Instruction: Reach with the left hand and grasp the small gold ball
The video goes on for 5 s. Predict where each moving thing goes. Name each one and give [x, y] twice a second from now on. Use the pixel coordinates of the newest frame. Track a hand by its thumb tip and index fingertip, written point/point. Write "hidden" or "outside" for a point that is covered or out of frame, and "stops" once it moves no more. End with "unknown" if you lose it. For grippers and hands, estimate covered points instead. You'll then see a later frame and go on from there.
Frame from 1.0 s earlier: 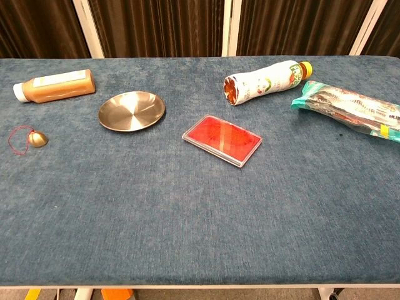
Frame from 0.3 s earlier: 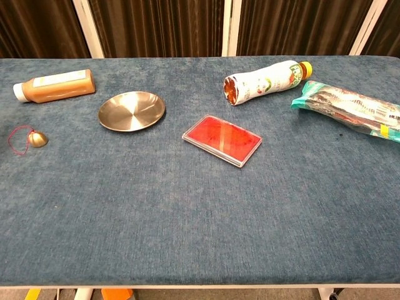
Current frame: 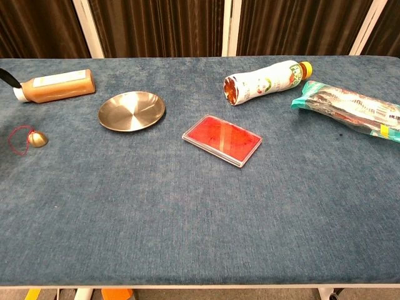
small gold ball with red string: [38, 139] [38, 139] [38, 139] [38, 137] [38, 137] [38, 137] [38, 137] [30, 100] [5, 80] [12, 94] [18, 112]
left robot hand: [0, 122]/[21, 87] [26, 137]/[41, 111] [35, 139]/[45, 122] [33, 135]/[40, 126] [33, 133]/[38, 127] [31, 134]/[34, 129] [31, 134]/[33, 129] [19, 97]/[24, 92] outside [2, 89]/[5, 84] [9, 105]/[12, 102]

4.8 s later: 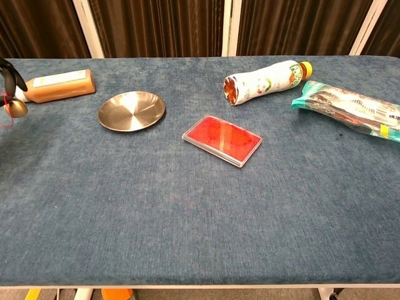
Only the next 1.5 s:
small gold ball with red string: [16, 109] [21, 118] [36, 143] [38, 146]
left robot hand: [6, 101]/[10, 97] [14, 111]/[16, 108] [29, 139]/[32, 134] [37, 144]/[49, 124]

